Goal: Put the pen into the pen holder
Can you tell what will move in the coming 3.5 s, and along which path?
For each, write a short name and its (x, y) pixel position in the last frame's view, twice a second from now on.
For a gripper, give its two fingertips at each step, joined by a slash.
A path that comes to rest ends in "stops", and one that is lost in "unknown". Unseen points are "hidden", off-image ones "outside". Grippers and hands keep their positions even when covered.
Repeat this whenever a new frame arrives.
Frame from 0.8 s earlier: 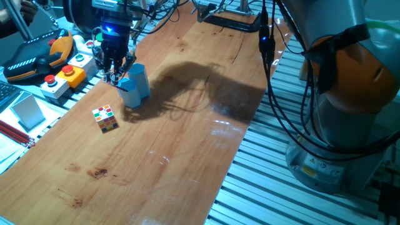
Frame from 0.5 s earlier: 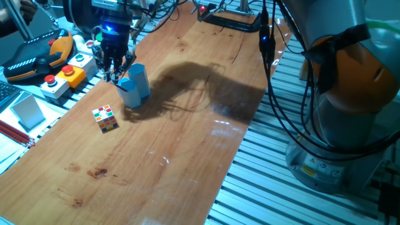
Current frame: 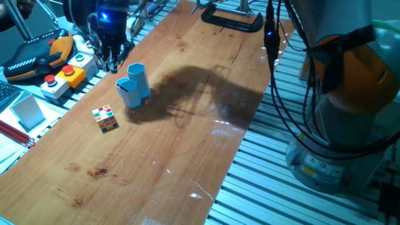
gripper: (108, 71)/(112, 72) (110, 64)/(110, 64) (111, 60)/(111, 60) (111, 60)/(111, 60) (112, 60)/(112, 60) (114, 67)/(114, 67) (120, 59)/(120, 59) (124, 55)/(124, 55)

